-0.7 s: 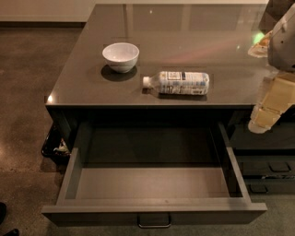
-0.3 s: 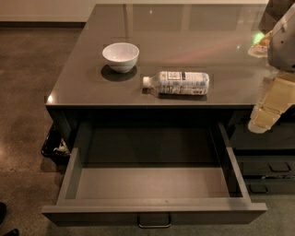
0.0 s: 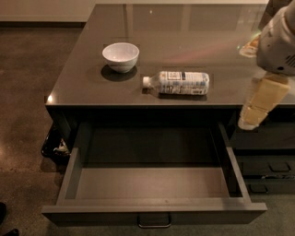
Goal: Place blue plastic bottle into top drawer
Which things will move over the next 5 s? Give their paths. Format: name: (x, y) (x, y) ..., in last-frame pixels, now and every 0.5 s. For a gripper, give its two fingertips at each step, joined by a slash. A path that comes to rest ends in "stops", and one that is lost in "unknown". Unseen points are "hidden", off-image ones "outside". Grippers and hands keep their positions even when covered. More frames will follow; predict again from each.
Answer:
clear plastic bottle with white cap: (177, 83) (177, 83) (177, 83) (177, 83) (177, 83) (177, 83) (178, 83) (178, 85) (177, 92) (179, 99) (182, 103)
robot gripper: (245, 126)/(241, 52) (216, 104)/(213, 41) (206, 97)/(204, 38) (203, 99)/(200, 41) (194, 102)/(189, 48) (188, 102)/(182, 56) (183, 97)/(178, 66) (182, 95)/(177, 73) (182, 102)/(176, 79) (183, 111)/(176, 86) (187, 114)/(179, 89)

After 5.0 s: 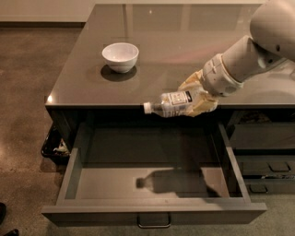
clear plastic bottle with white cap: (182, 103) (179, 103) (177, 104) (171, 112) (162, 124) (156, 135) (155, 150) (154, 157) (152, 161) stops
robot gripper: (187, 114)/(179, 89) (184, 115)/(177, 89) (181, 116)/(175, 89) (175, 124)/(170, 97) (166, 137)/(162, 111) (160, 147)/(156, 121) (158, 162)/(155, 138) (156, 168)/(154, 145) (154, 171)/(153, 149) stops

